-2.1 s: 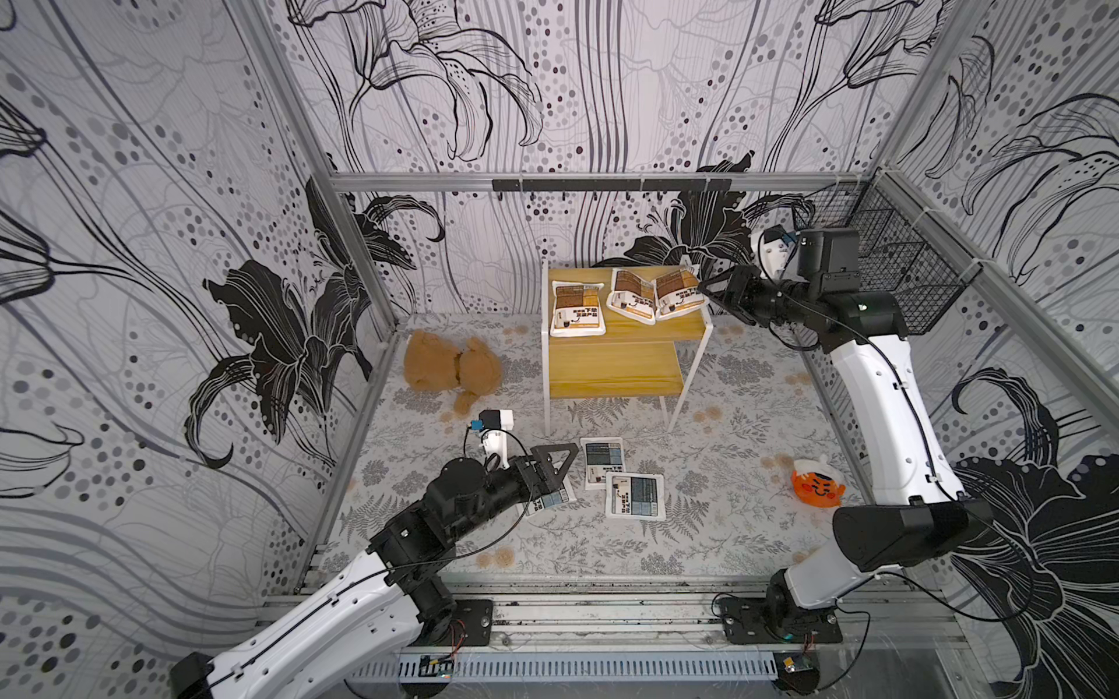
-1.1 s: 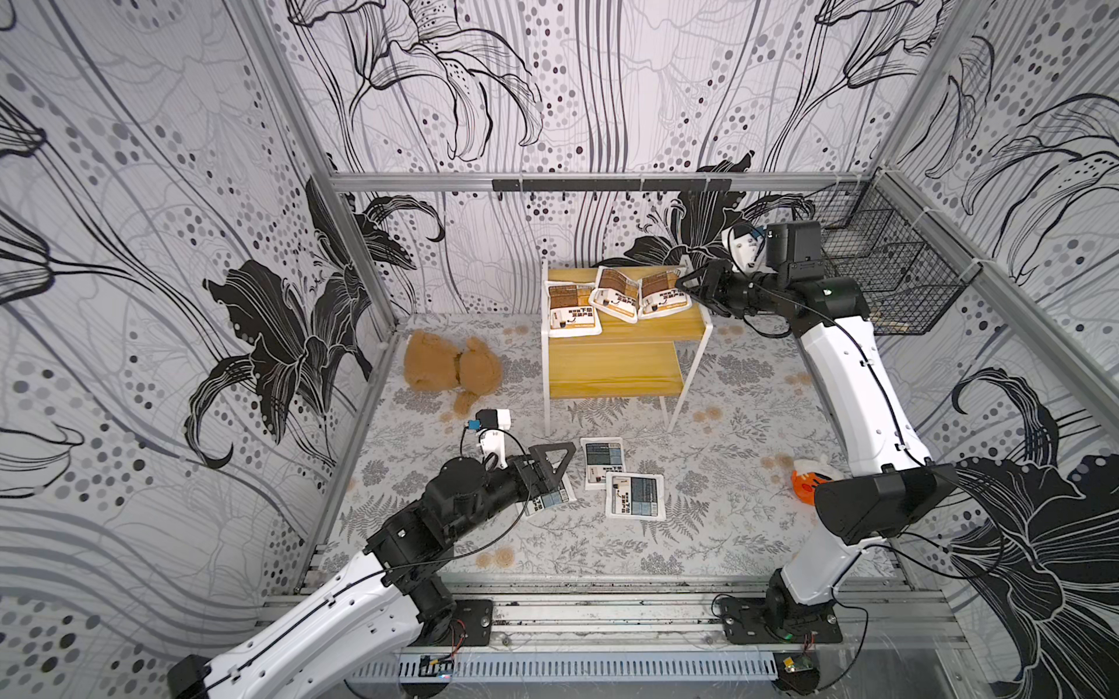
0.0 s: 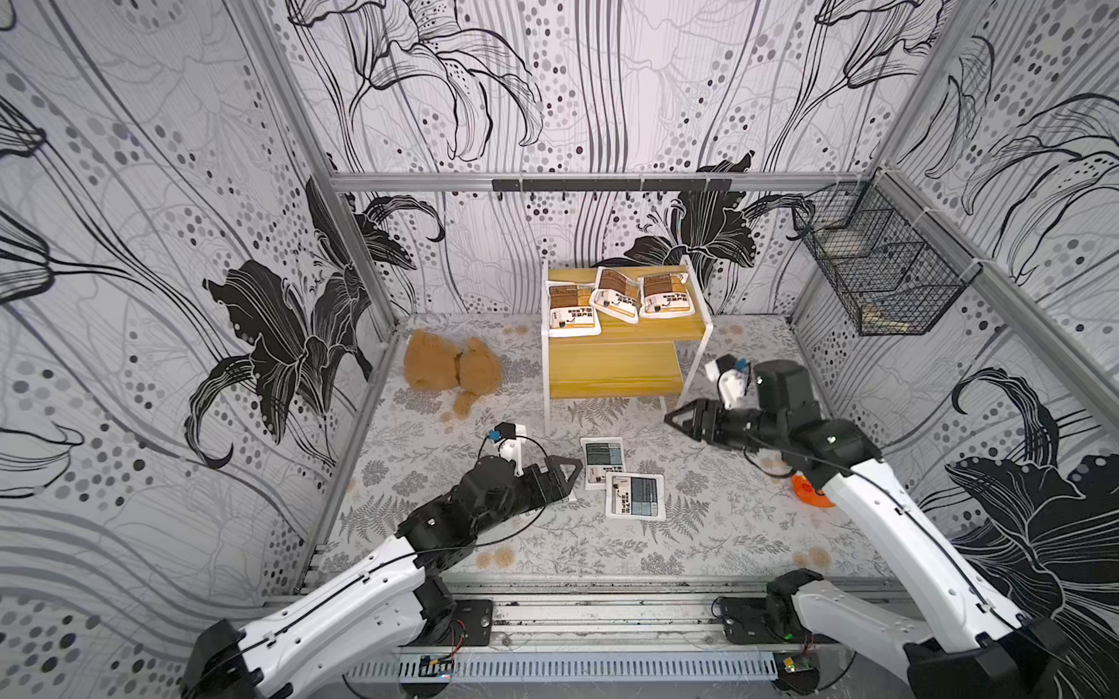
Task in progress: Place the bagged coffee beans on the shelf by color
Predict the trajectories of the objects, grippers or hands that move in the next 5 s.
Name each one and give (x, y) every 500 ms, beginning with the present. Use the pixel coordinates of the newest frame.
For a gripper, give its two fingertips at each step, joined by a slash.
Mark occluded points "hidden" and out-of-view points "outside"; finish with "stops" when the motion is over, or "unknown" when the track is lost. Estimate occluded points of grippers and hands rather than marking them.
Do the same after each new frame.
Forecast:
robot's left gripper: (551, 478)/(581, 466) (577, 519)/(606, 507) (591, 531)/(619, 519) (589, 527)/(616, 514) (589, 528)/(616, 515) (589, 530)/(616, 517) (591, 531)/(620, 518) (594, 529)/(622, 516) (593, 527)/(621, 513) (586, 507)/(612, 494) (602, 513)/(623, 504)
robot's right gripper: (666, 417)/(684, 424) (662, 499)/(683, 508) (643, 466)/(665, 472) (638, 464)/(660, 469) (641, 478)/(663, 482) (648, 498)/(669, 504) (648, 483)/(667, 490) (643, 469)/(663, 475) (637, 499)/(656, 503) (643, 482)/(662, 489) (633, 486)/(649, 493)

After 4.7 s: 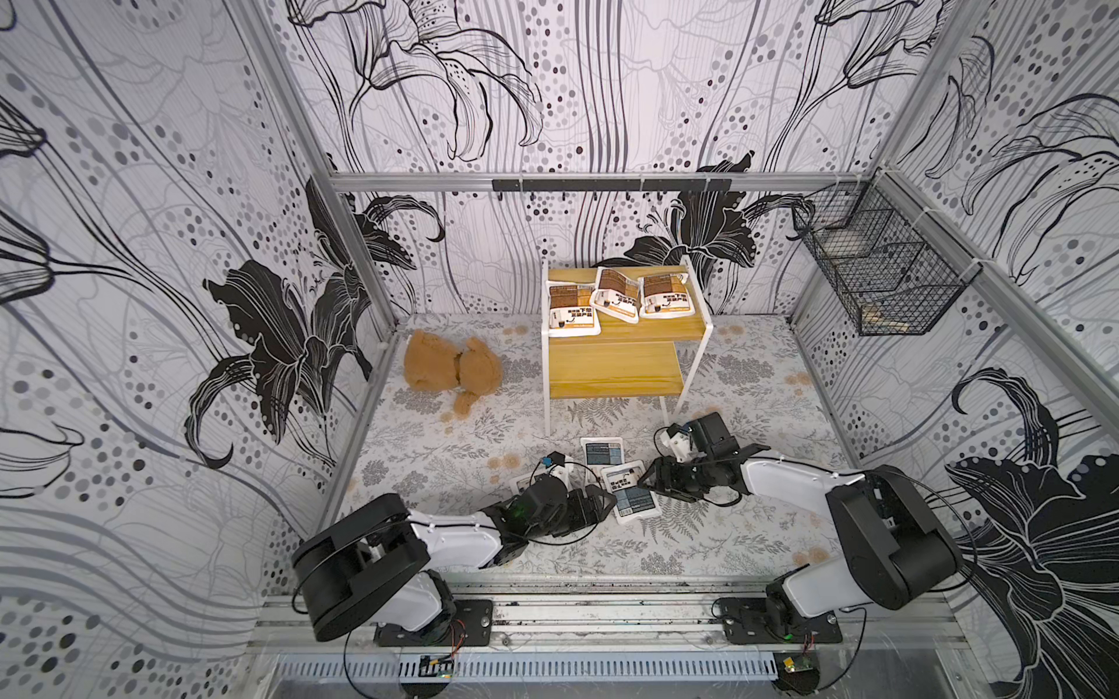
blue-grey coffee bag: (631, 493) (628, 494) (625, 489) (619, 473) (609, 461) (605, 452) (604, 446) (602, 444) (600, 441) (607, 442) (594, 400)
robot's left gripper: (591, 511)/(616, 500) (606, 513)/(623, 505) (616, 509)/(616, 509) (613, 494)/(613, 494) (597, 485)/(597, 485) (597, 474)/(597, 474) (597, 464)/(597, 464) (593, 472)/(593, 472) (590, 468)/(590, 468) (562, 468)/(575, 462) (527, 469)/(542, 460)
robot's right gripper: (639, 484)/(657, 491) (633, 488)/(647, 496) (635, 490)/(650, 498) (643, 479)/(657, 487) (635, 465)/(641, 475) (632, 464)/(637, 475) (628, 467)/(633, 480) (622, 466)/(624, 475) (625, 467)/(626, 469) (630, 463)/(630, 464) (608, 407)/(609, 407)

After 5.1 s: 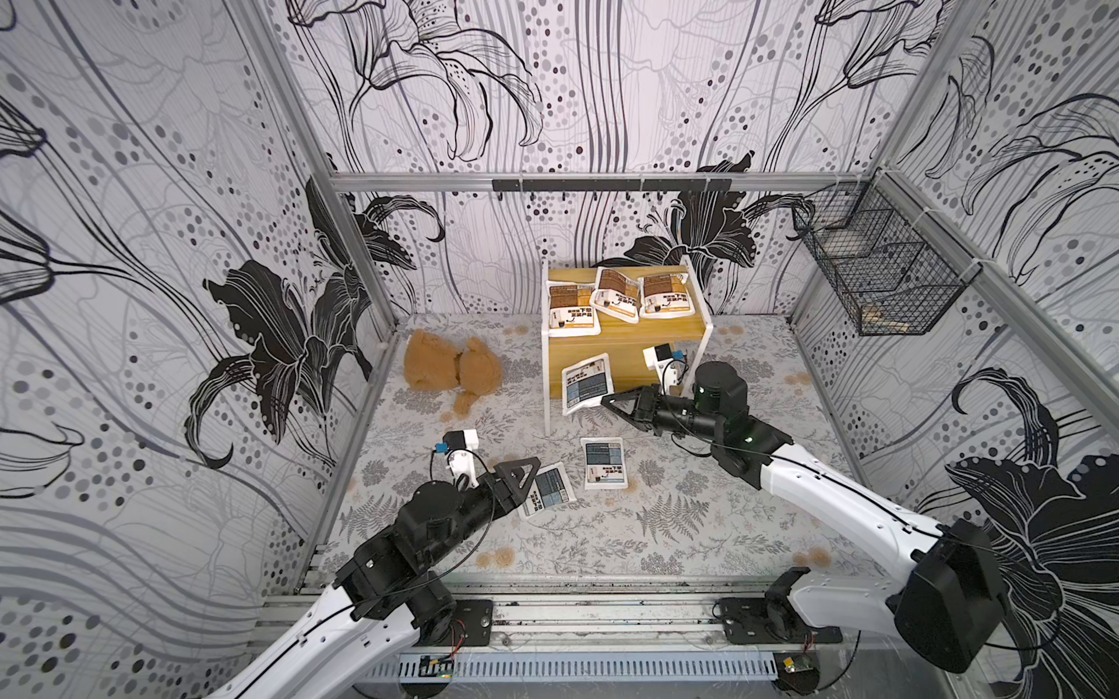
robot's left gripper: (524, 472)/(539, 463) (520, 476)/(536, 468) (519, 479)/(537, 471) (523, 482)/(541, 473) (540, 481)/(560, 472) (549, 483)/(572, 472) (564, 503)/(591, 494) (578, 491)/(608, 485) (581, 491)/(612, 486) (582, 489)/(613, 484) (583, 481)/(615, 476)
robot's right gripper: (604, 400)/(604, 400) (594, 398)/(594, 398) (587, 381)/(588, 382) (582, 383)/(593, 392) (596, 400)/(618, 413) (614, 450)/(638, 460) (633, 498)/(660, 507) (622, 491)/(647, 500) stops

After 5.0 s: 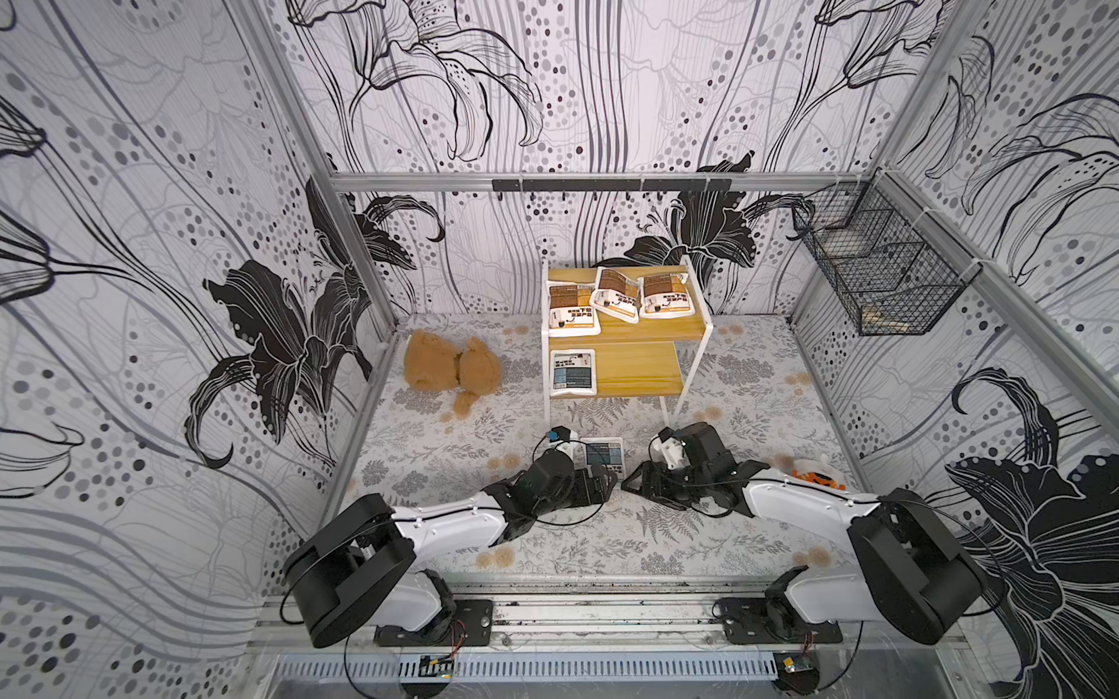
blue-grey coffee bag: (603, 463) (603, 463) (603, 463) (603, 463) (603, 463) (604, 462) (605, 461) (615, 453) (640, 444) (629, 400) (614, 388)
robot's left gripper: (583, 481)/(615, 476) (573, 480)/(606, 474) (574, 479)/(606, 473) (576, 476)/(609, 471) (580, 476)/(611, 471) (582, 476)/(613, 471) (587, 477)/(618, 473) (585, 482)/(616, 478) (594, 469)/(618, 463) (586, 454)/(605, 447) (564, 455)/(583, 445)
robot's right gripper: (623, 486)/(646, 496) (619, 485)/(642, 495) (618, 480)/(639, 489) (618, 479)/(638, 488) (616, 478)/(633, 487) (616, 478)/(631, 487) (615, 479)/(624, 486) (625, 476)/(625, 476) (641, 460)/(641, 460) (634, 411)/(634, 411) (620, 404)/(620, 404)

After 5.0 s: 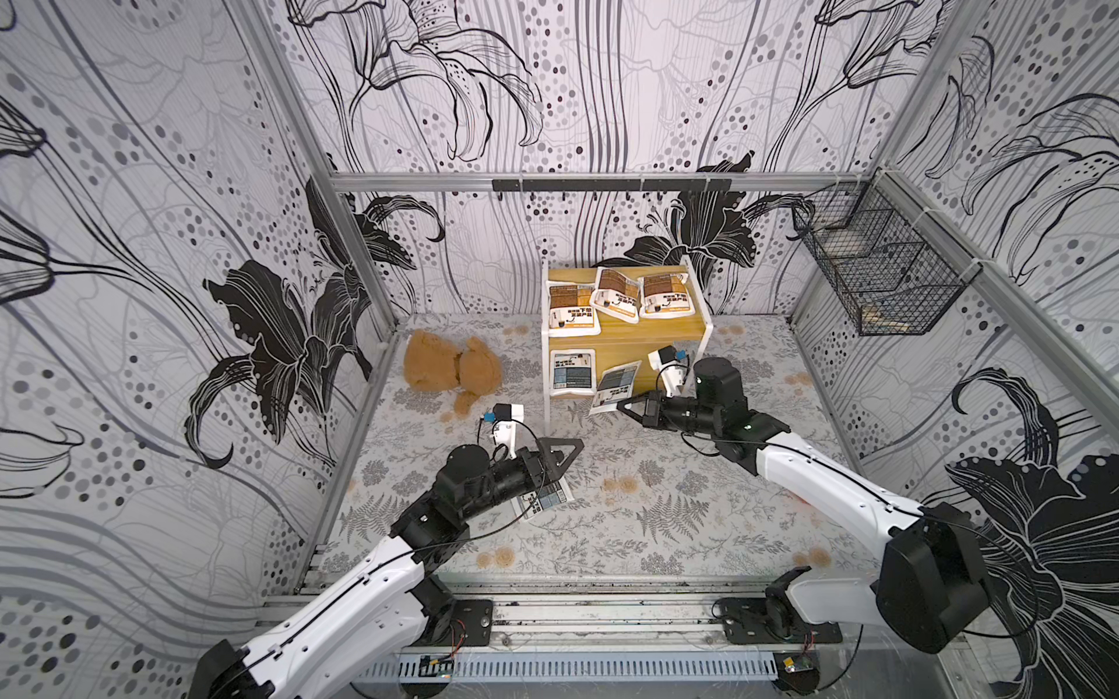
robot's left gripper: (564, 455)/(583, 445) (560, 459)/(580, 448) (558, 459)/(577, 448) (548, 466)/(570, 453) (526, 476)/(553, 459) (510, 489)/(543, 470) (509, 501)/(543, 481) stops
robot's right gripper: (620, 404)/(620, 404) (633, 398)/(634, 399) (626, 390)/(630, 391) (626, 384)/(635, 387) (624, 380)/(642, 388) (630, 415)/(655, 422) (625, 469)/(651, 474) (663, 454)/(688, 465) (676, 428)/(697, 441) (670, 408)/(690, 418) (657, 454)/(677, 462)

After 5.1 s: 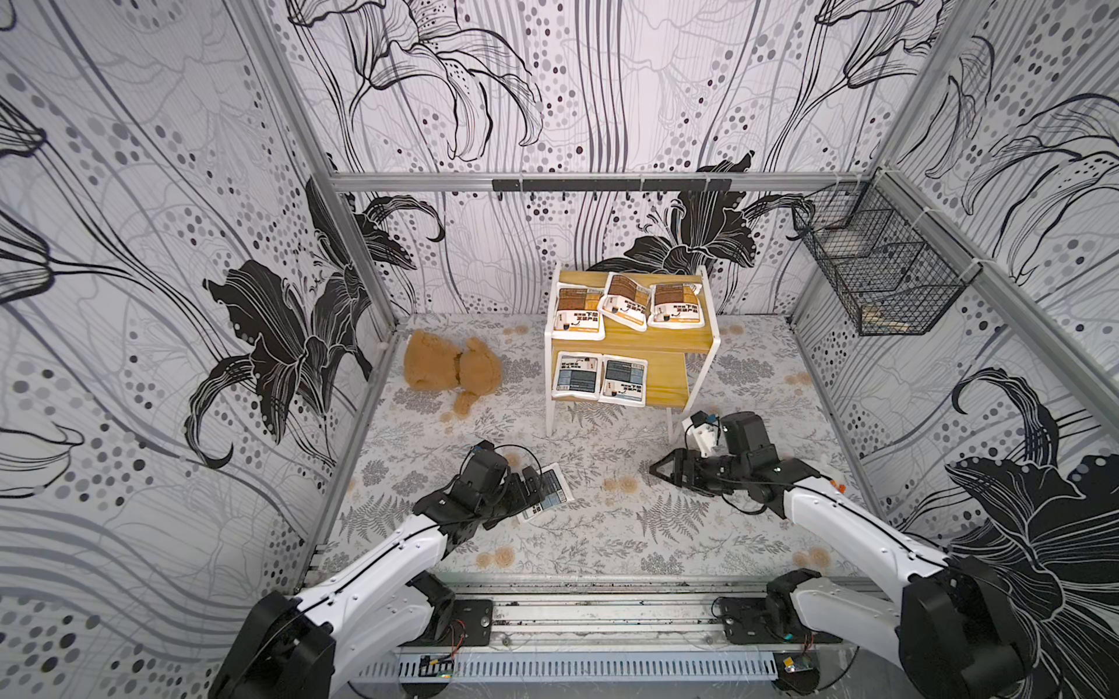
blue-grey coffee bag: (544, 491) (543, 486) (542, 481) (541, 481) (540, 482) (546, 482) (554, 481) (570, 479) (581, 477) (608, 461) (629, 447)
robot's left gripper: (512, 503)/(547, 484) (511, 482)/(548, 468) (514, 499)/(545, 484) (509, 491)/(543, 475) (505, 484)/(543, 472) (522, 479)/(554, 470) (536, 485)/(565, 478) (553, 490)/(580, 483) (550, 497)/(577, 488) (576, 478)/(595, 463) (620, 458)/(634, 447)
robot's right gripper: (651, 470)/(671, 477) (655, 482)/(674, 492) (646, 493)/(664, 505) (626, 501)/(646, 511) (608, 490)/(628, 499) (603, 491)/(622, 500) (589, 480)/(606, 488) (584, 486)/(594, 490) (595, 486)/(597, 487) (633, 467)/(634, 467) (647, 463)/(649, 463)

